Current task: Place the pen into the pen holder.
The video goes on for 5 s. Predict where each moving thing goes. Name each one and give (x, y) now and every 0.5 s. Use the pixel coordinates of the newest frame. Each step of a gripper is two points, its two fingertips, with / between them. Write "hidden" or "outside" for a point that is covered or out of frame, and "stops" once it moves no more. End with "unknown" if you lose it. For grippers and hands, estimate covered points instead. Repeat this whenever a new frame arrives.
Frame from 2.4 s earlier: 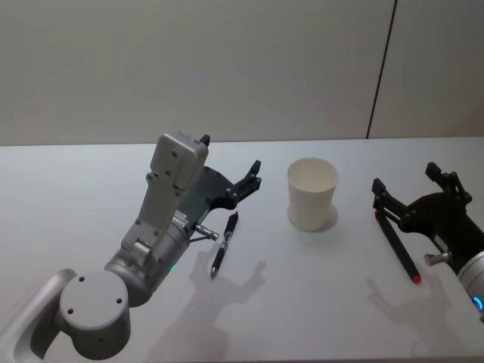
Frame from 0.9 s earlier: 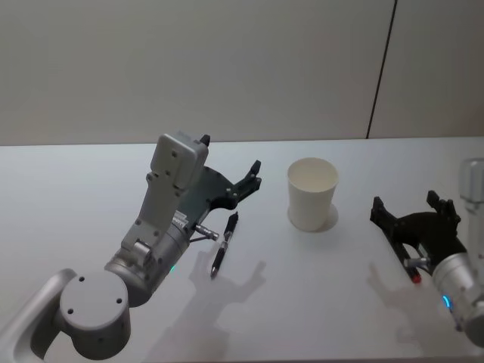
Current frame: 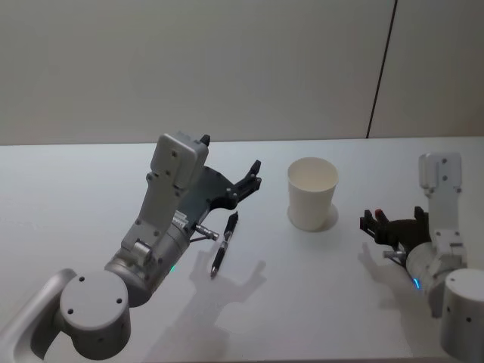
black marker with red ends: (398, 247) (398, 247) (398, 247) (391, 247) (389, 243) (386, 220) (382, 191) (376, 158) (363, 132) (346, 125) (326, 127)
robot's right gripper: (368, 216)/(415, 212) (368, 227)/(413, 223) (370, 234)/(407, 232) (378, 238)/(394, 237) (383, 236)/(391, 236) (379, 212)/(388, 211) (374, 182)/(383, 181) (369, 147)/(379, 145) (357, 120)/(366, 118) (339, 114)/(348, 112) (315, 116)/(324, 114)

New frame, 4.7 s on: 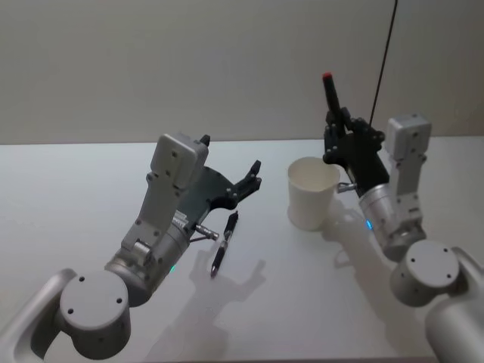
black marker with red ends: (339, 125) (318, 128) (306, 162) (303, 184) stops
robot's right gripper: (329, 115)/(338, 112) (308, 118)/(317, 115) (292, 120)/(312, 113) (281, 125)/(321, 111) (279, 120)/(322, 106) (283, 111)/(327, 99) (306, 111)/(353, 102) (343, 129)/(392, 124) (369, 149)/(419, 145) (388, 164)/(439, 159) (396, 171)/(447, 166)

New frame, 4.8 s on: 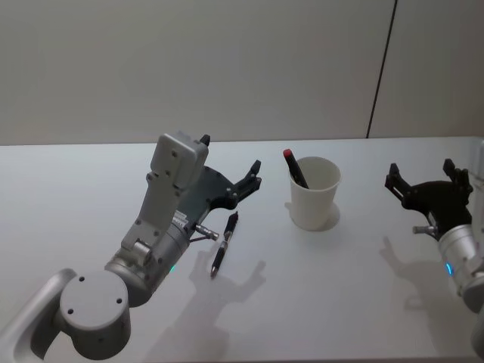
black and clear ballpoint pen: (225, 244) (225, 244) (225, 244) (225, 244) (225, 244) (225, 244) (225, 244) (225, 244) (226, 243) (226, 243) (224, 210)
robot's left gripper: (205, 140)/(254, 165) (204, 141)/(252, 166) (196, 154)/(242, 175) (193, 182)/(236, 197) (196, 211)/(237, 223) (200, 228)/(239, 241) (200, 237)/(239, 252) (204, 244)/(233, 256) (213, 251)/(224, 255) (215, 252)/(220, 254) (210, 227)/(216, 229)

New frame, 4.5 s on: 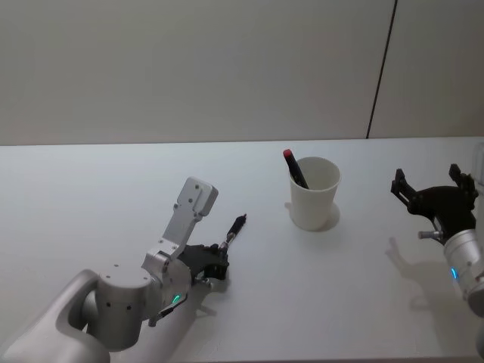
black and clear ballpoint pen: (226, 243) (224, 210) (221, 177) (232, 145) (264, 122) (301, 118) (327, 117) (332, 118) stops
robot's left gripper: (215, 252)/(220, 254) (210, 227)/(216, 229) (205, 189)/(211, 192) (215, 157)/(222, 160) (249, 136)/(255, 140) (288, 132)/(294, 137) (303, 131)/(309, 137) (308, 131)/(314, 138) stops
robot's right gripper: (399, 174)/(451, 169) (399, 174)/(451, 169) (399, 174)/(451, 169) (399, 174)/(451, 169) (399, 174)/(451, 169) (399, 174)/(451, 169) (391, 174)/(442, 167) (365, 174)/(414, 164) (342, 164)/(385, 157) (341, 144)/(379, 140) (335, 131)/(368, 132)

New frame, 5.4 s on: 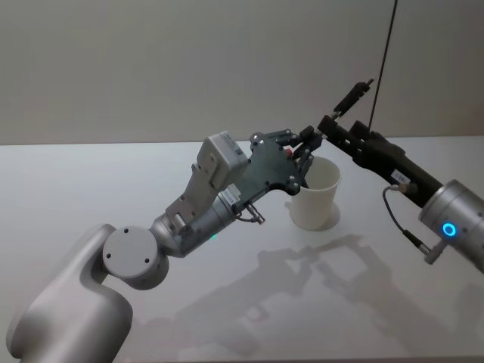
black and clear ballpoint pen: (334, 118) (334, 118) (334, 118) (334, 118) (334, 118) (335, 117) (339, 116) (350, 112) (361, 109) (367, 112) (359, 133)
robot's left gripper: (309, 132)/(315, 138) (309, 132)/(315, 138) (309, 132)/(315, 138) (309, 132)/(315, 138) (310, 132)/(315, 138) (309, 130)/(316, 138) (303, 120)/(327, 147) (295, 113)/(333, 155) stops
robot's right gripper: (322, 123)/(353, 127) (317, 105)/(347, 111) (325, 94)/(353, 101) (335, 95)/(351, 99) (344, 97)/(348, 99) (347, 94)/(351, 95) (348, 92)/(352, 93) (351, 89)/(356, 91) (369, 86)/(375, 87) (377, 92)/(384, 92) (365, 100)/(372, 100)

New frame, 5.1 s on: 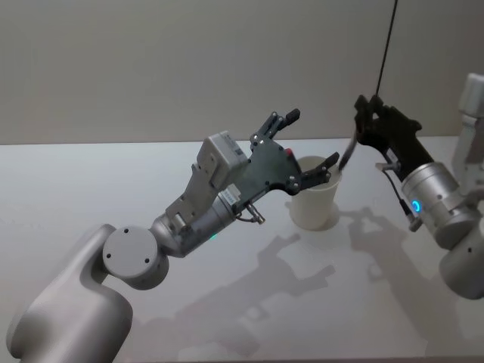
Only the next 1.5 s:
black and clear ballpoint pen: (356, 138) (344, 157) (331, 176) (319, 196)
robot's right gripper: (359, 102)/(369, 101) (337, 108)/(367, 106) (328, 112)/(371, 108) (327, 112)/(370, 108)

